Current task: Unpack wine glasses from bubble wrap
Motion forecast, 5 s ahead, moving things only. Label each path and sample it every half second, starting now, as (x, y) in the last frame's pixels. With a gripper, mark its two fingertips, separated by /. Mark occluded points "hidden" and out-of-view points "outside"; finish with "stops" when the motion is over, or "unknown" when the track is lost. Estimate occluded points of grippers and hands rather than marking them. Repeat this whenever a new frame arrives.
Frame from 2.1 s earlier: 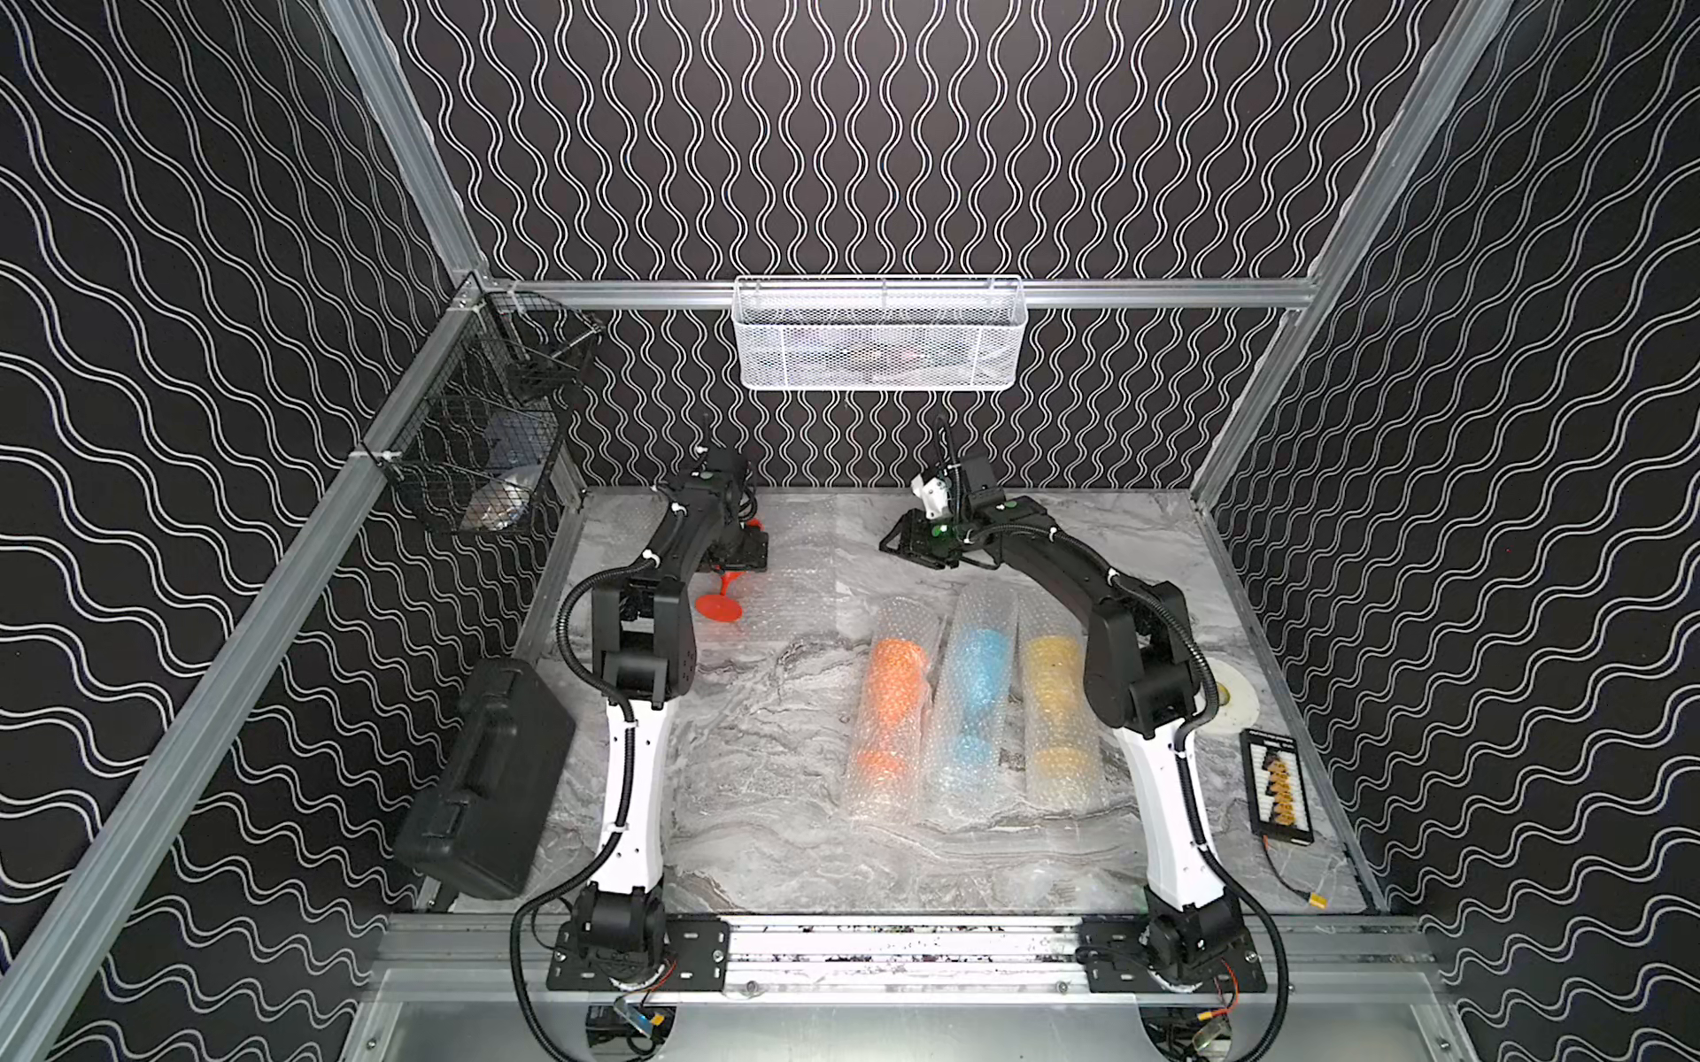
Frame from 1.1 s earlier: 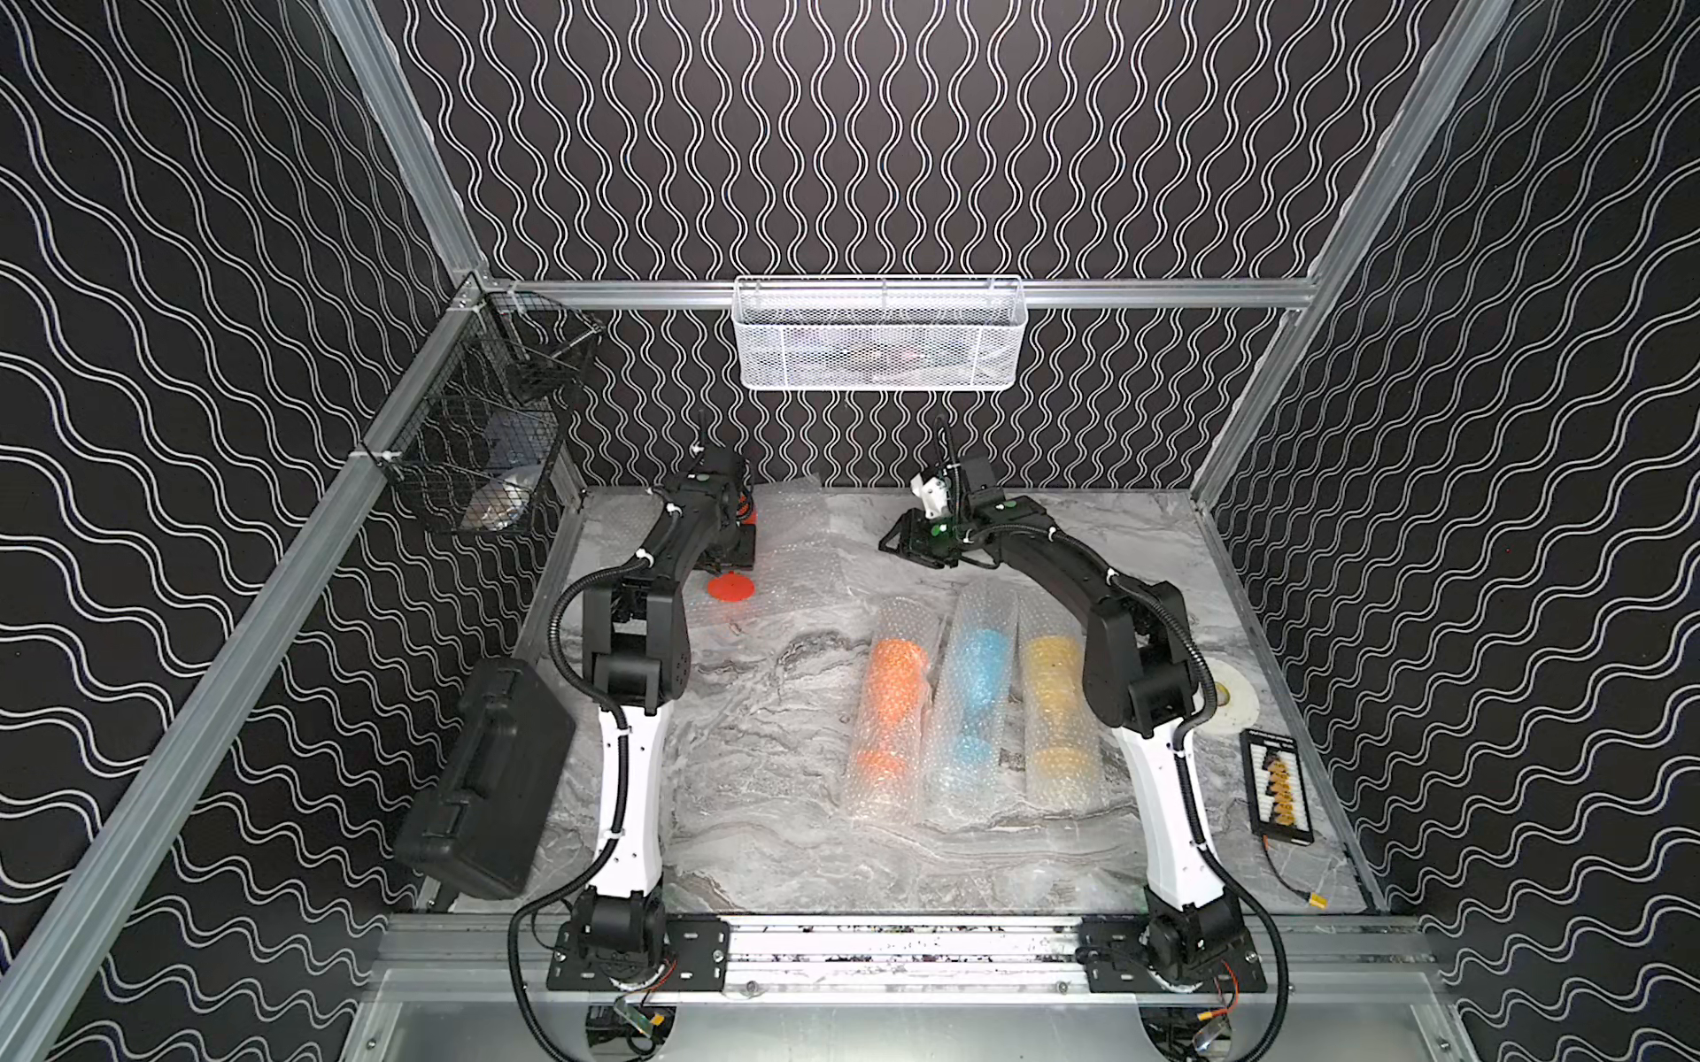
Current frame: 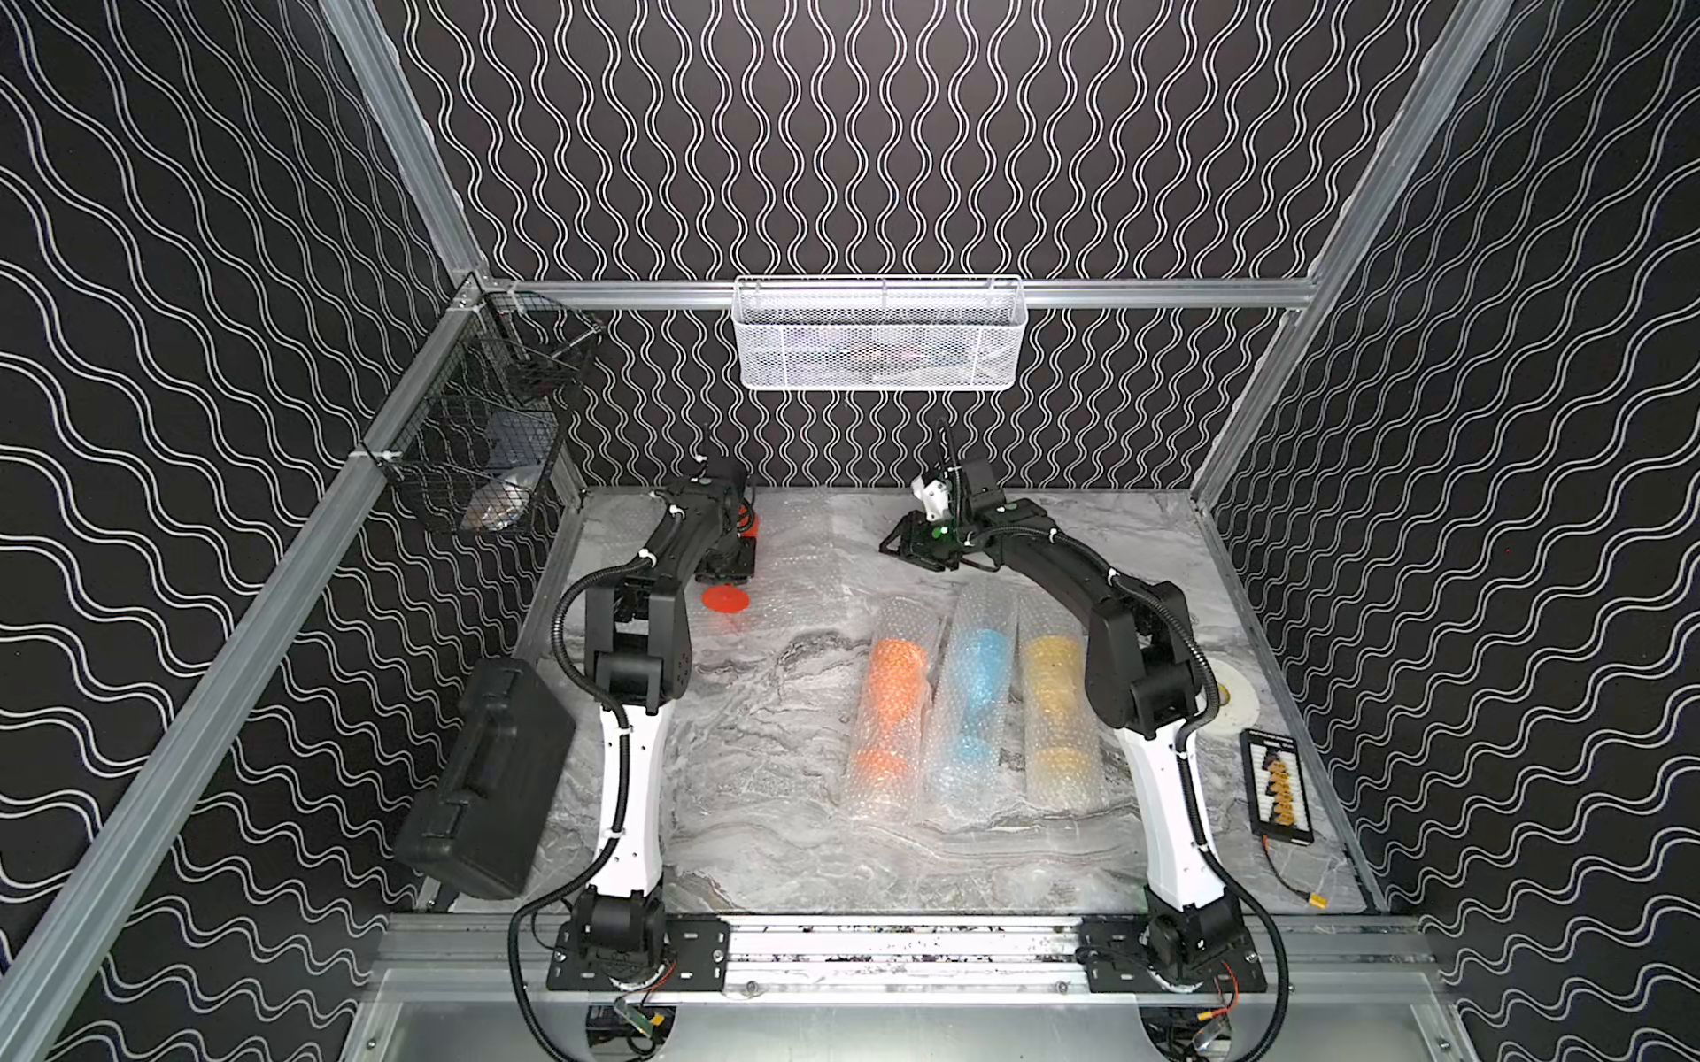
red wine glass: (733, 547) (730, 550) (757, 550) (791, 550) (849, 551) (879, 539) (897, 537) (905, 533) (911, 526) (907, 512) (901, 502)
robot's left gripper: (717, 581)/(737, 581) (722, 586)/(731, 586) (721, 564)/(728, 564) (791, 599)/(799, 599) (845, 582)/(852, 584) (870, 574)/(877, 578) (882, 569)/(889, 573) (878, 557)/(901, 573) (846, 580)/(885, 600) (799, 596)/(838, 598) (782, 595)/(821, 593)
robot's right gripper: (881, 547)/(898, 554) (882, 547)/(898, 553) (881, 544)/(897, 551) (870, 521)/(885, 530) (899, 484)/(915, 496) (904, 488)/(922, 499) (917, 505)/(928, 511) (935, 512)/(936, 512) (952, 503)/(953, 504) (938, 492)/(939, 492) (929, 481)/(930, 481)

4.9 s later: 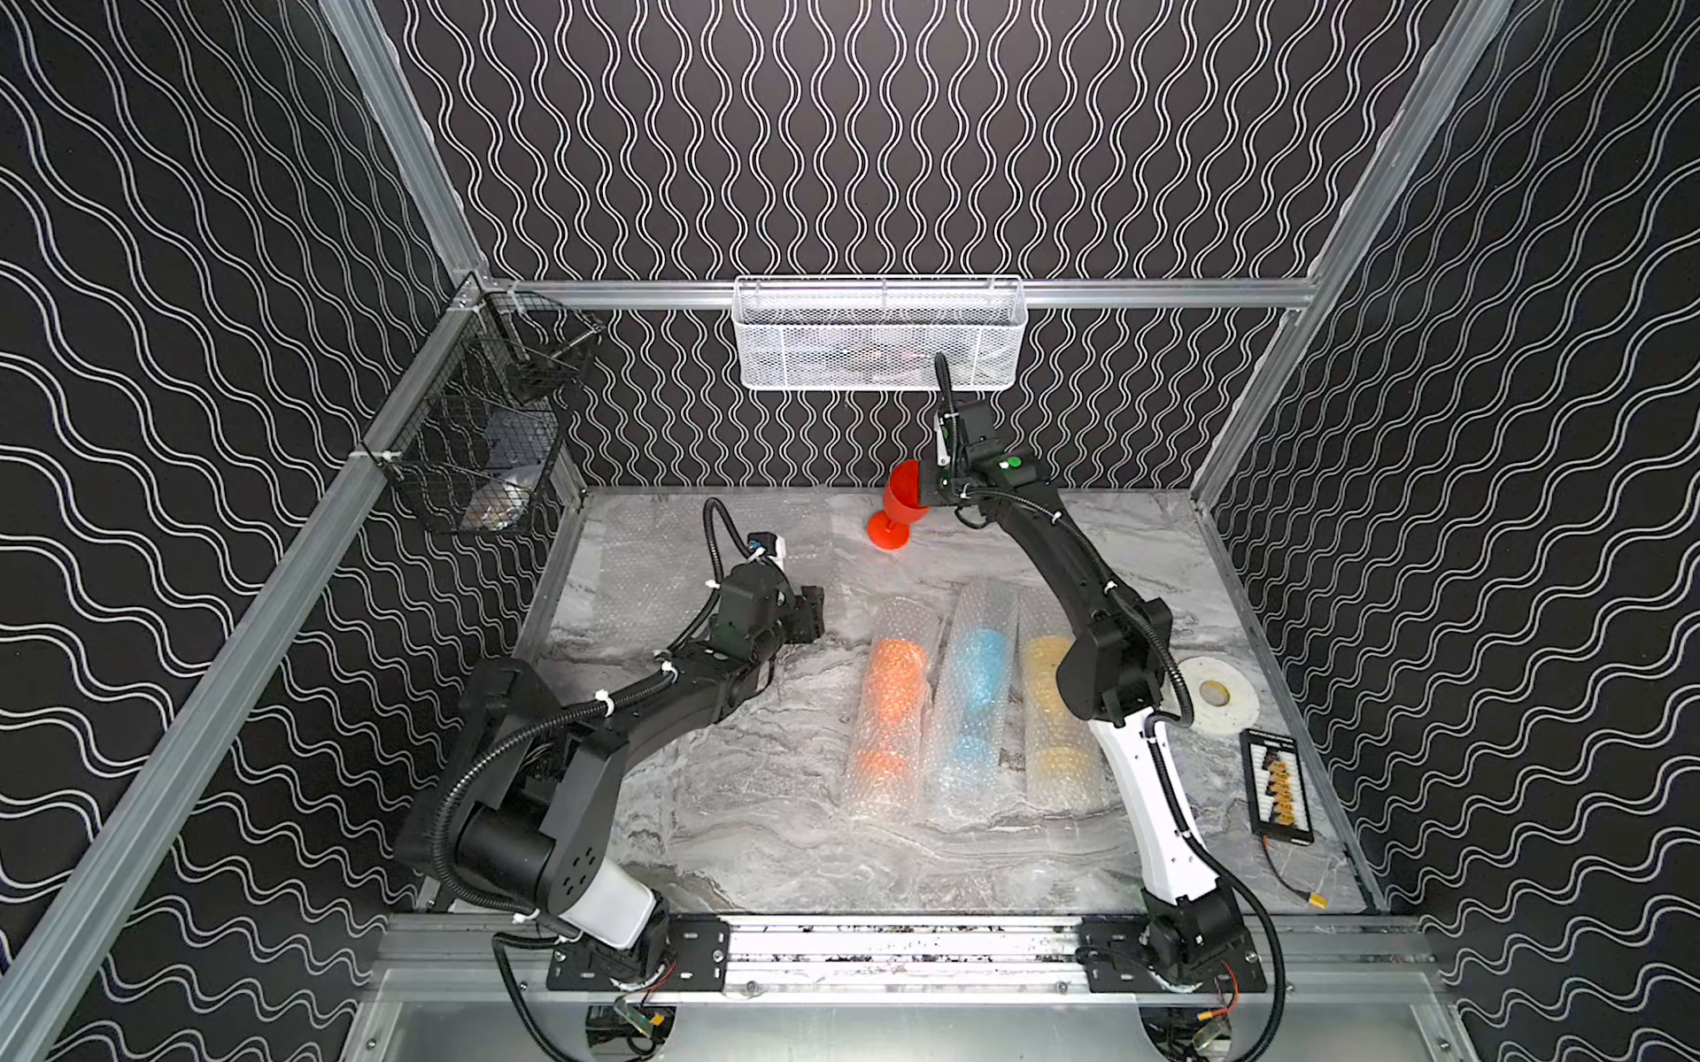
robot's left gripper: (783, 595)/(822, 593) (781, 593)/(821, 591) (781, 595)/(821, 592) (781, 595)/(820, 593) (778, 596)/(818, 593) (681, 595)/(719, 577) (631, 644)/(662, 617) (635, 641)/(664, 614) (627, 623)/(657, 598) (670, 605)/(703, 580) (813, 659)/(848, 647)
robot's right gripper: (932, 482)/(933, 482) (921, 485)/(923, 485) (917, 487)/(924, 487) (907, 484)/(924, 483) (905, 473)/(923, 473) (910, 464)/(929, 465) (918, 496)/(937, 498) (914, 512)/(933, 513) (916, 519)/(935, 521) (921, 570)/(939, 573) (938, 647)/(957, 651)

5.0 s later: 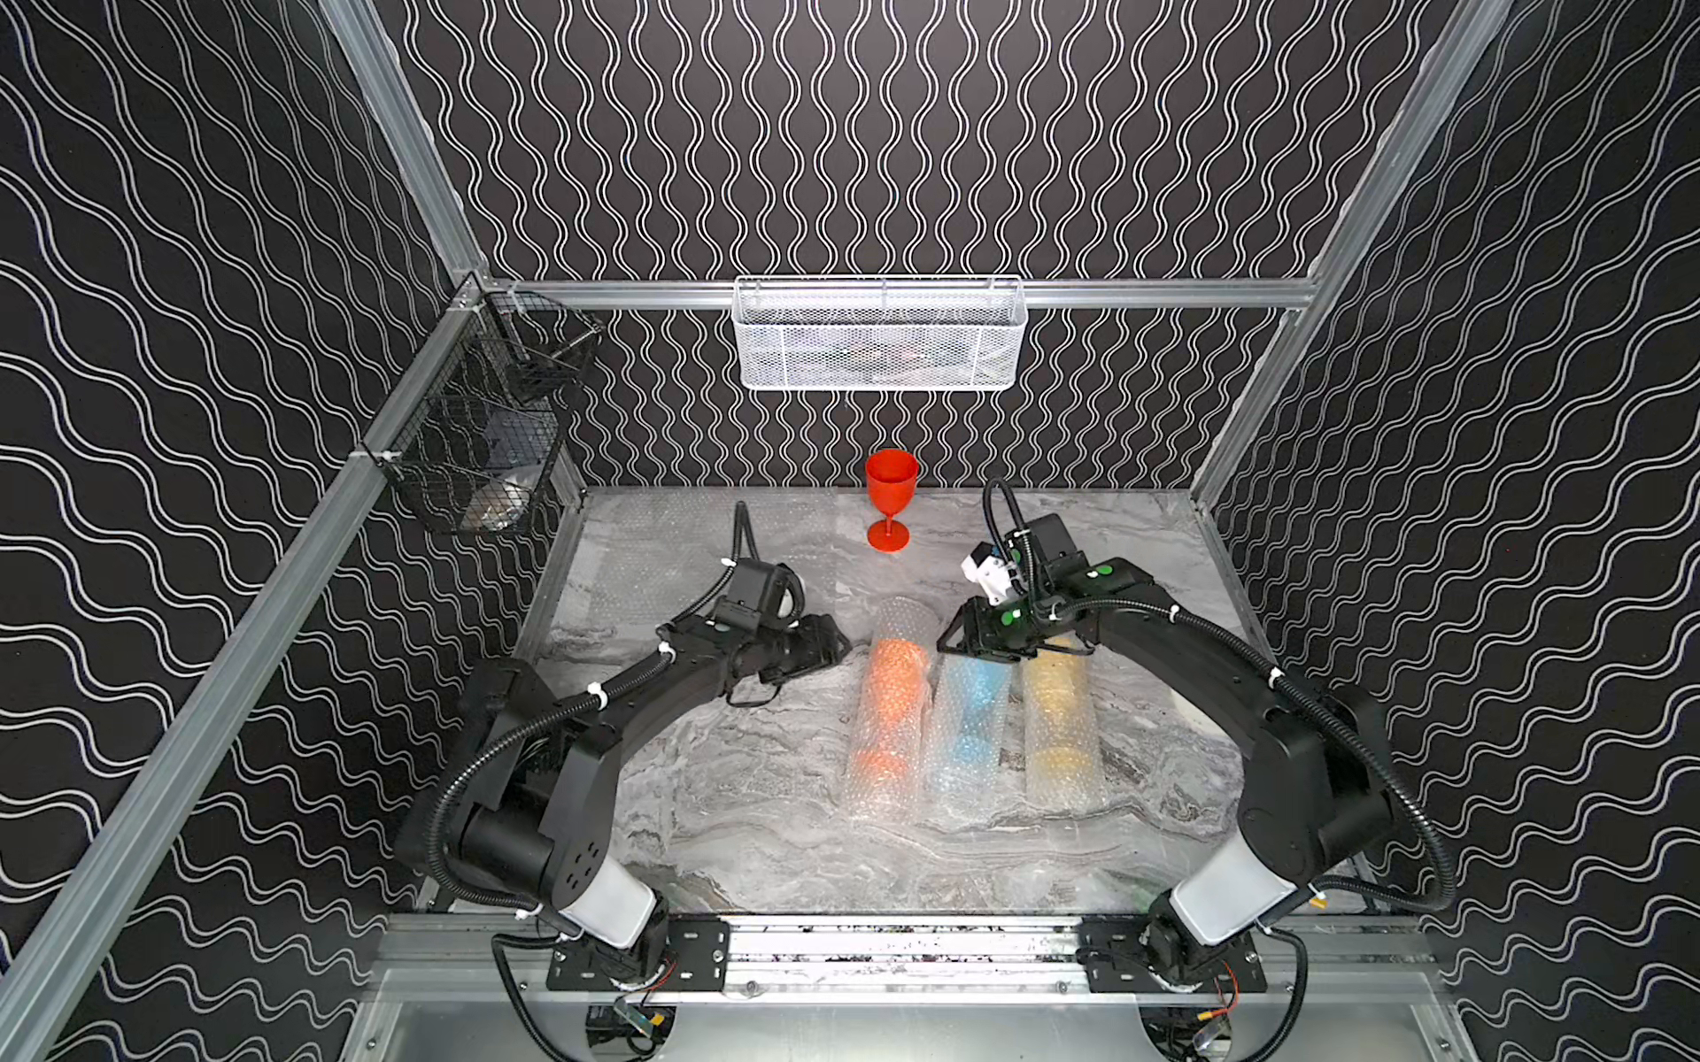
orange wine glass: (890, 701) (890, 701) (890, 701) (887, 701) (882, 706) (861, 712) stops
clear bubble wrap sheet: (890, 706) (890, 706) (890, 706) (887, 709) (885, 714) (863, 720) stops
robot's left gripper: (813, 659)/(849, 647) (852, 701)/(891, 702) (872, 704)/(914, 714) (878, 708)/(899, 715) (877, 713)/(880, 714) (850, 717)/(851, 717) stops
robot's right gripper: (938, 647)/(957, 651) (921, 672)/(941, 675) (929, 692)/(949, 695) (929, 693)/(949, 696) (928, 691)/(948, 693) (917, 675)/(938, 677) (878, 689)/(899, 690) (873, 700)/(894, 700) stops

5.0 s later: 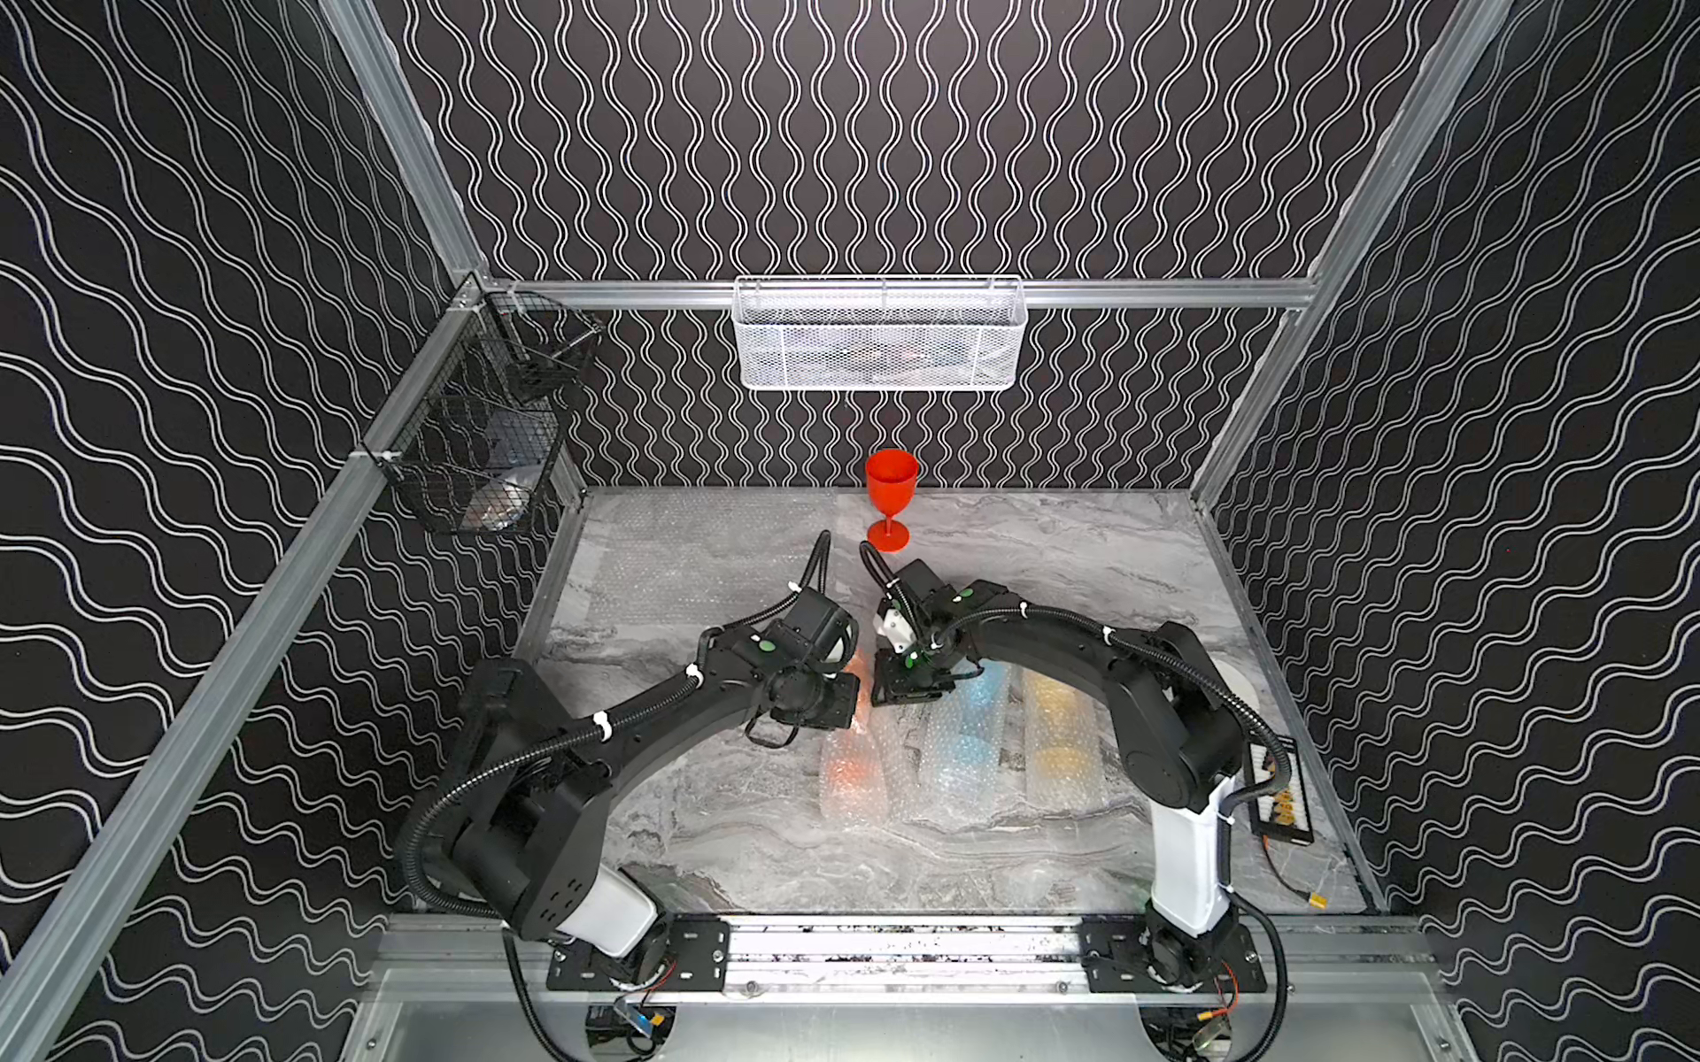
orange wine glass: (853, 714) (853, 714) (849, 712) (844, 708) (839, 703) (839, 698) (834, 698) (828, 698) (823, 698) (812, 700) (792, 704)
robot's left gripper: (842, 714)/(844, 714) (842, 715)/(843, 715) (838, 714)/(840, 715) (819, 709)/(839, 711) (828, 688)/(854, 691) (835, 687)/(856, 690) (836, 686)/(837, 686) (825, 686)/(825, 686) (817, 684)/(817, 684) (805, 687)/(806, 687) (792, 697)/(793, 697)

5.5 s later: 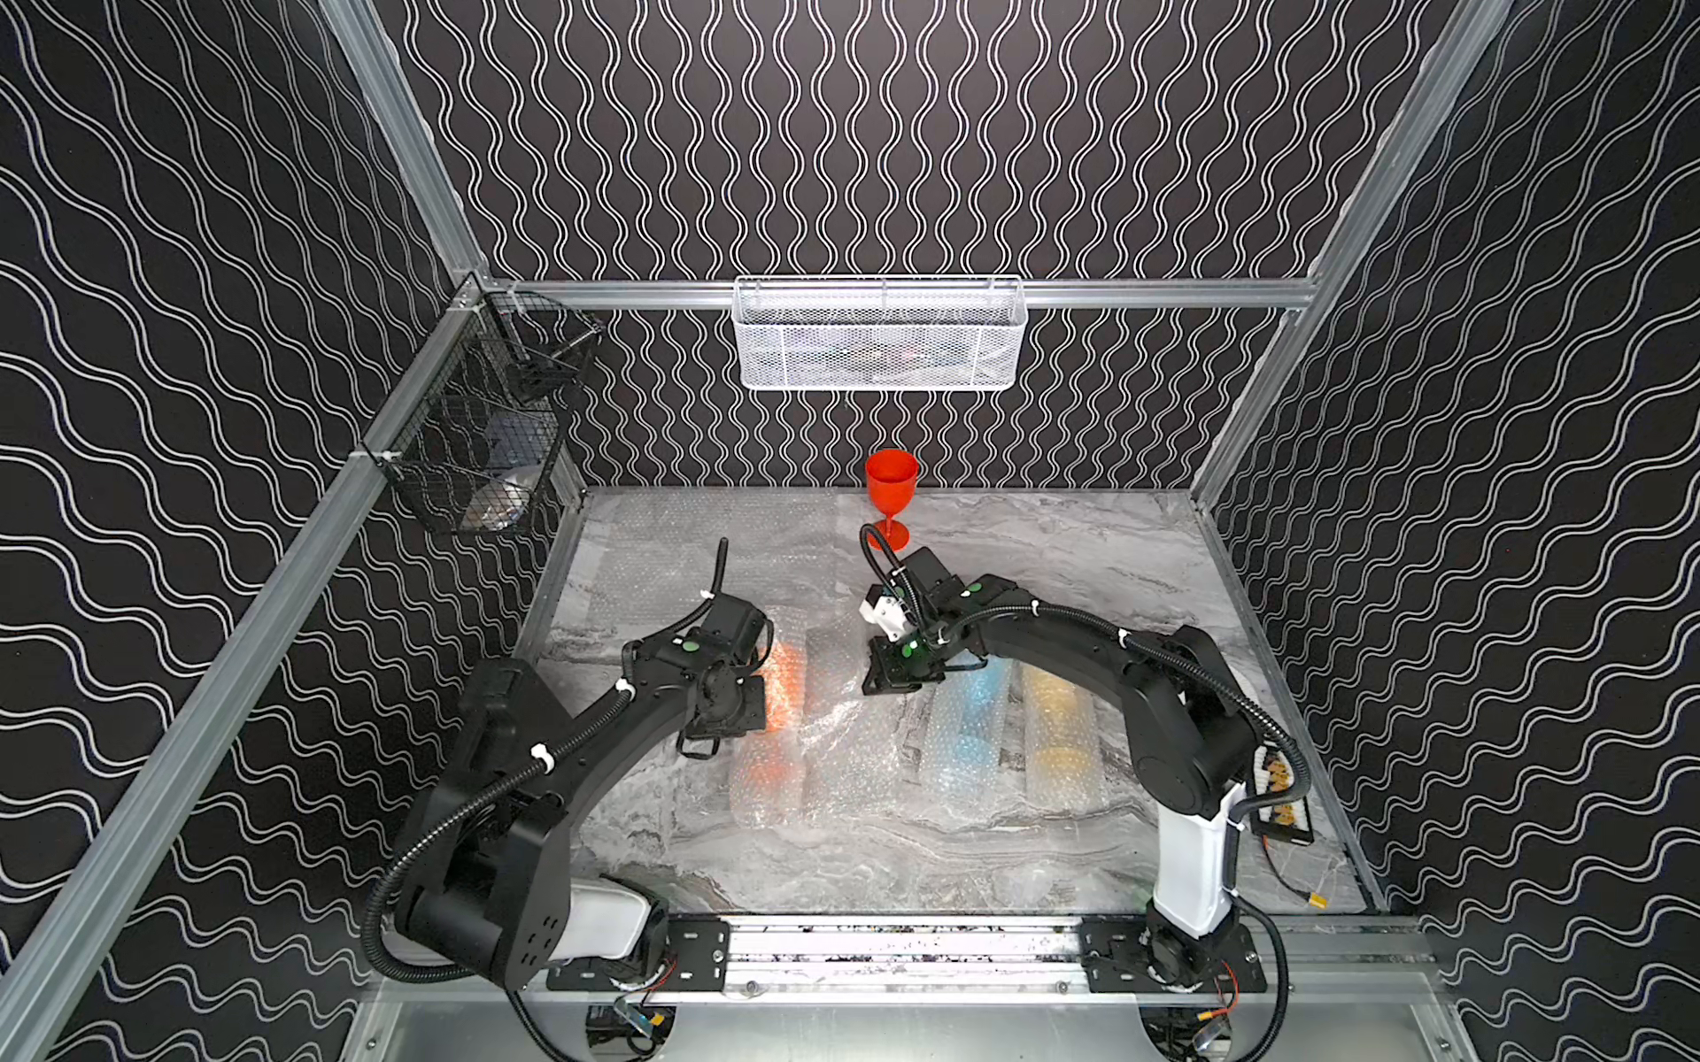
orange wine glass: (773, 709) (761, 713) (750, 717) (741, 720) (744, 720) (725, 709) (715, 712) stops
clear bubble wrap sheet: (818, 725) (811, 728) (805, 731) (800, 733) (800, 733) (778, 735) (756, 735) stops
robot's left gripper: (737, 723)/(738, 723) (695, 734)/(699, 733) (683, 688)/(704, 682) (805, 685)/(822, 682) (780, 709)/(795, 707) (698, 701)/(710, 698) (691, 679)/(706, 675) (663, 708)/(673, 704) (663, 726)/(669, 721) stops
robot's right gripper: (865, 691)/(867, 691) (834, 700)/(835, 700) (839, 705)/(840, 705) (840, 705)/(841, 705) (843, 708)/(844, 707) (857, 708)/(858, 708) (857, 711)/(858, 711) (856, 716)/(859, 716) (861, 704)/(879, 704) (838, 679)/(856, 678) (827, 681)/(845, 681)

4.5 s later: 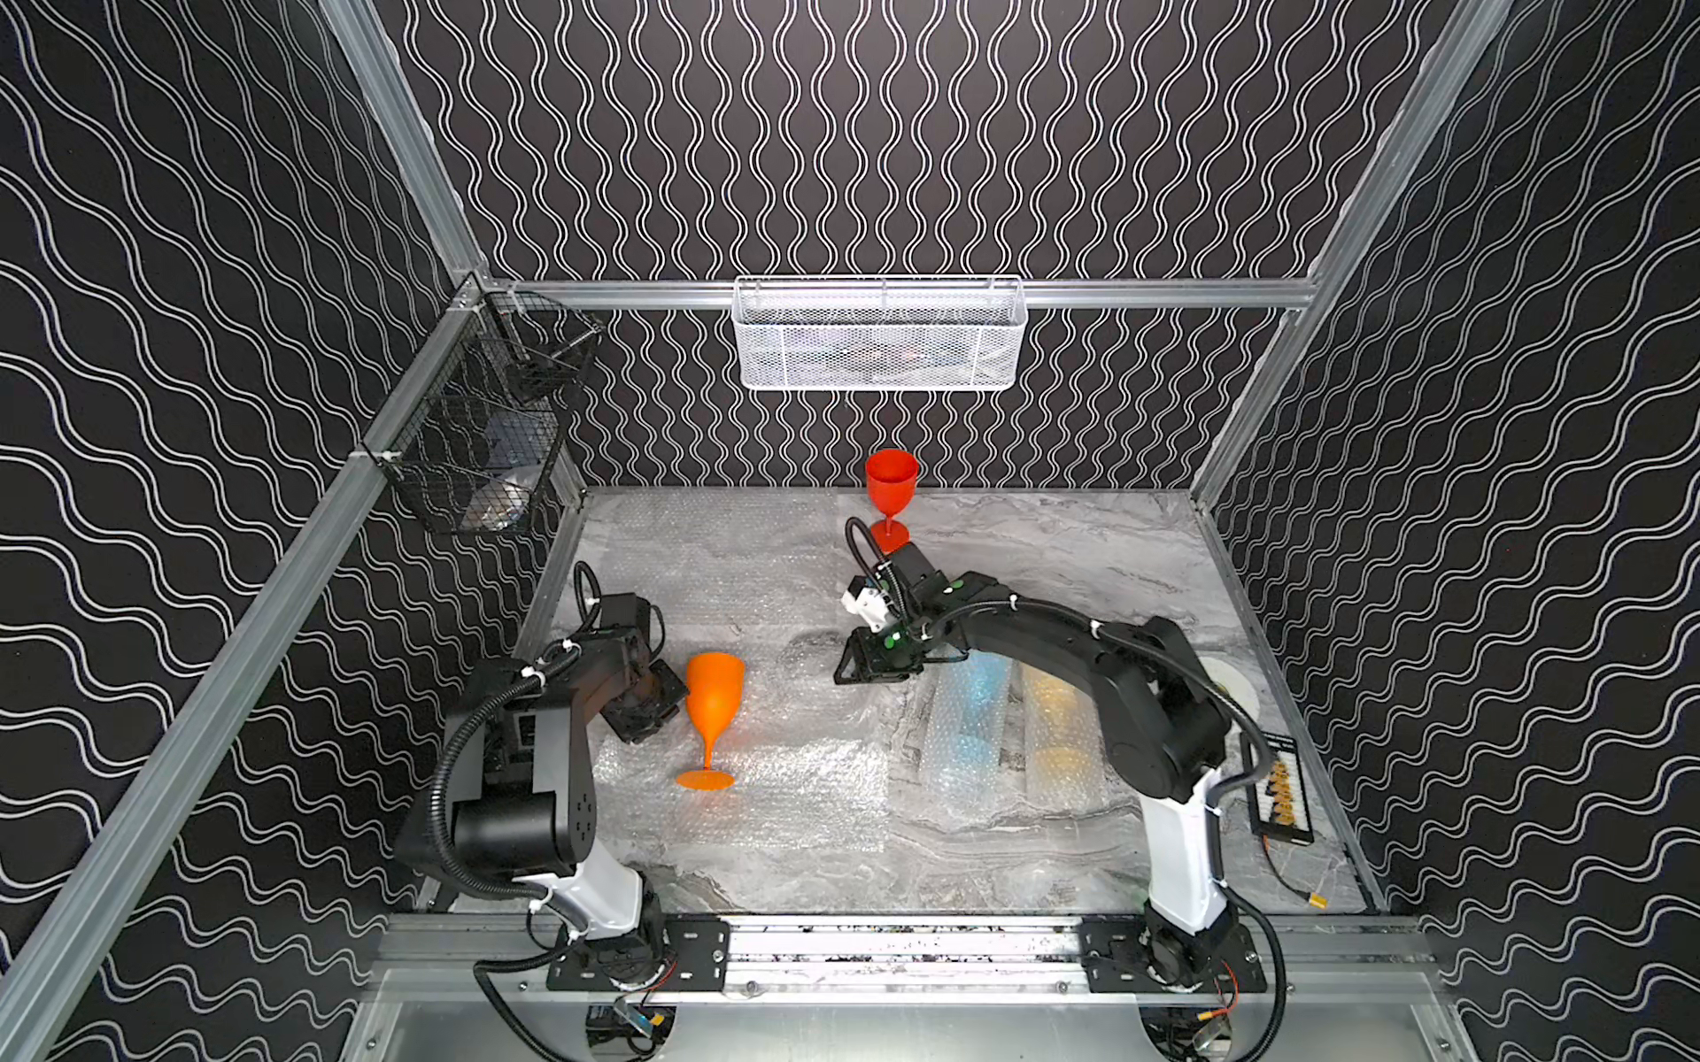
robot's left gripper: (661, 724)/(666, 719) (659, 720)/(665, 715) (653, 715)/(657, 711) (648, 723)/(654, 717) (638, 689)/(647, 680) (638, 686)/(645, 679) (628, 680)/(636, 673) (622, 660)/(631, 652) (650, 654)/(668, 643) (660, 678)/(692, 663) (656, 669)/(713, 660)
robot's right gripper: (838, 679)/(856, 678) (827, 681)/(845, 681) (826, 669)/(843, 669) (842, 664)/(861, 664) (844, 653)/(864, 653) (850, 653)/(869, 654) stops

